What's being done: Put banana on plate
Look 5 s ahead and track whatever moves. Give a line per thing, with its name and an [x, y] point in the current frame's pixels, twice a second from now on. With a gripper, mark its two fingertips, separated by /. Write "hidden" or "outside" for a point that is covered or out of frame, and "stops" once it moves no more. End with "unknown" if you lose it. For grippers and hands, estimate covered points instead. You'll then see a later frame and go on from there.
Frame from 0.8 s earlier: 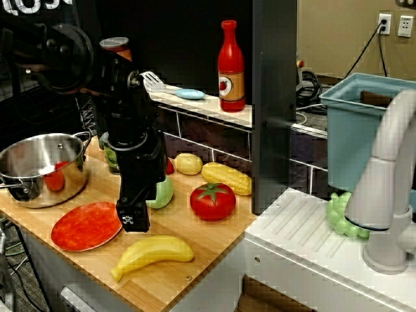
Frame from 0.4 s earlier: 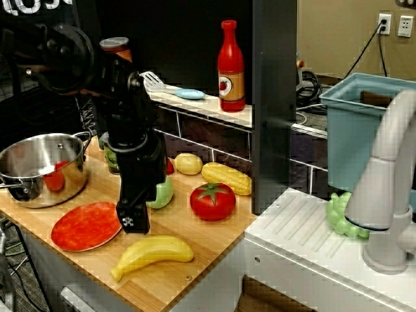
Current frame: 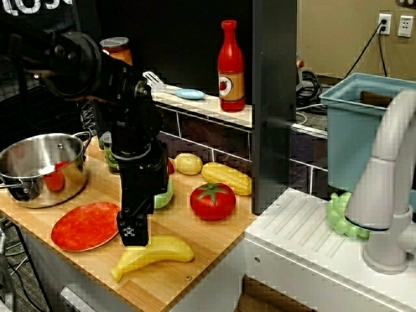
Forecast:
yellow banana: [153, 252] [154, 247] [155, 242] [150, 235] [117, 218] [103, 209] [101, 206] [98, 204] [91, 205] [89, 215] [89, 217]
black robot gripper: [136, 245]/[146, 213] [138, 250]/[146, 220] [140, 256]/[147, 228] [136, 256]/[140, 231] [102, 237]/[108, 214] [87, 227]/[94, 205] [85, 223]/[93, 202] [83, 220]/[90, 200] [76, 221]/[84, 200] [71, 230]/[80, 209] [70, 232]/[79, 211]

